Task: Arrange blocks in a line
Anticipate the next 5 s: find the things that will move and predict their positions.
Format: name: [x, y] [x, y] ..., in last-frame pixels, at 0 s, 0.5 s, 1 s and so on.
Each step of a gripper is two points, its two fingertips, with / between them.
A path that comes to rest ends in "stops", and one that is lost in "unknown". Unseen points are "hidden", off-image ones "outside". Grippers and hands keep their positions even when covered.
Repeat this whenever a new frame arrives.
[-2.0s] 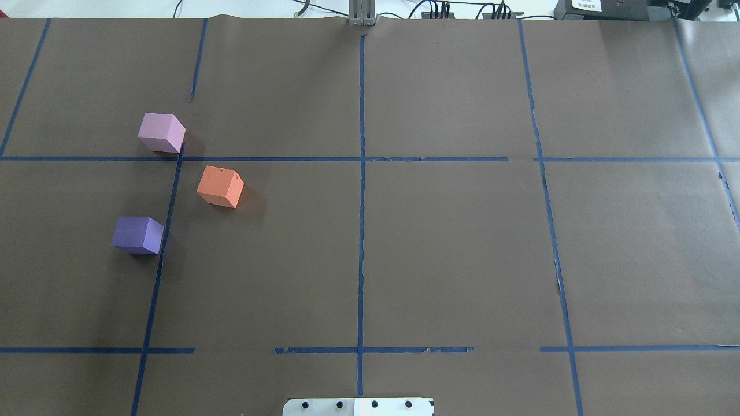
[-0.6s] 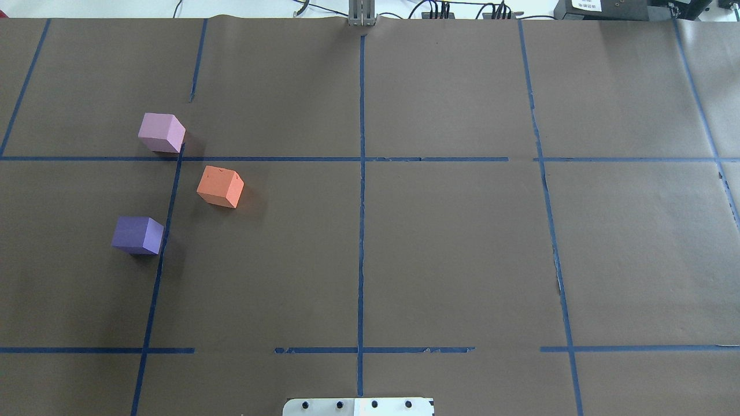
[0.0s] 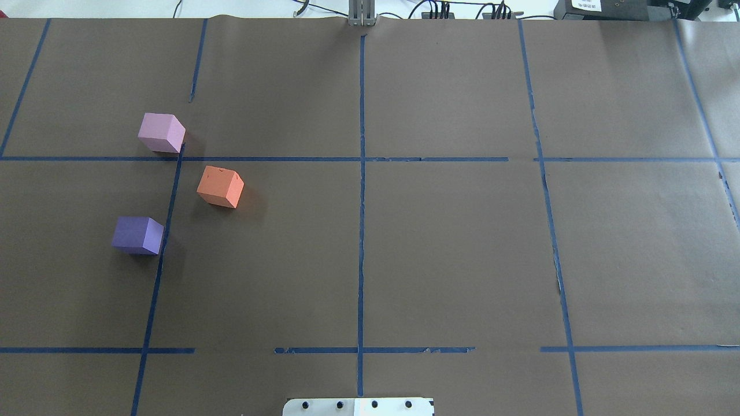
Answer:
orange block: [220, 187] [220, 187] [220, 187] [220, 187] [220, 187] [220, 187] [220, 187] [220, 187] [217, 178] [198, 158] [145, 146]
robot's left gripper: outside [69, 123]/[112, 129] [150, 143]/[189, 153] [195, 166]/[233, 175] [201, 178]/[239, 185] [195, 179]/[234, 186] [199, 182]/[238, 189] [200, 183]/[237, 190] [210, 187]/[237, 193] [192, 155]/[218, 160] [129, 144]/[158, 148]

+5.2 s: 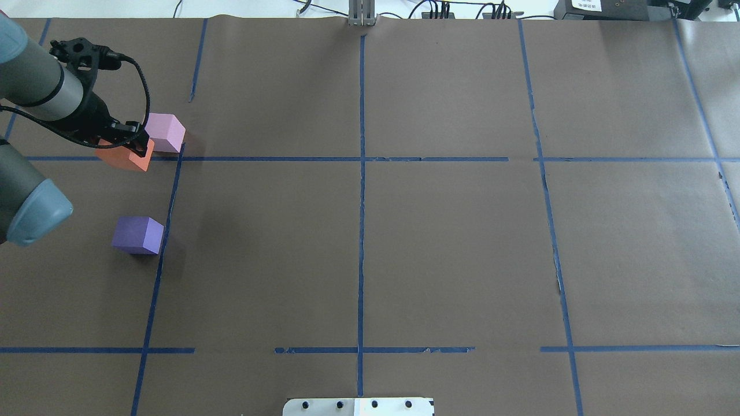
orange block: [126, 150] [124, 166] [132, 172] [142, 177] [148, 180] stops
robot's left gripper: [114, 149]/[143, 153] [113, 167]/[140, 170] [122, 173]/[148, 176] [137, 179]/[162, 181] [138, 182]/[163, 185] [137, 183]/[163, 185] [139, 183]/[164, 185] [138, 184]/[165, 186] [131, 183]/[171, 186] [131, 177]/[171, 180] [116, 170]/[158, 173]

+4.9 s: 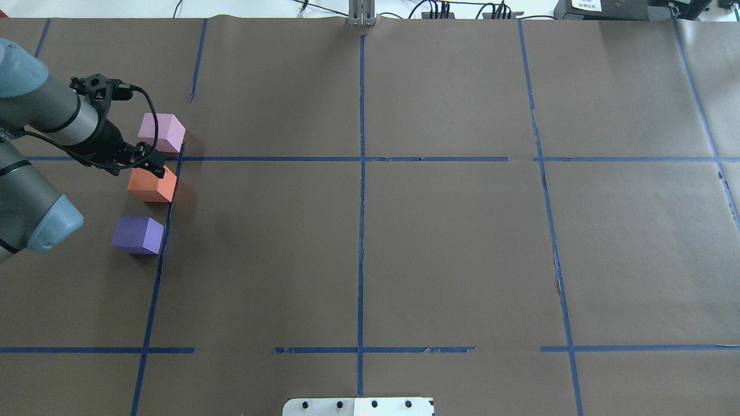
robot's left gripper: [120, 172]/[161, 175] [87, 147]/[130, 150] outside/[23, 132] outside outside outside outside outside outside stops

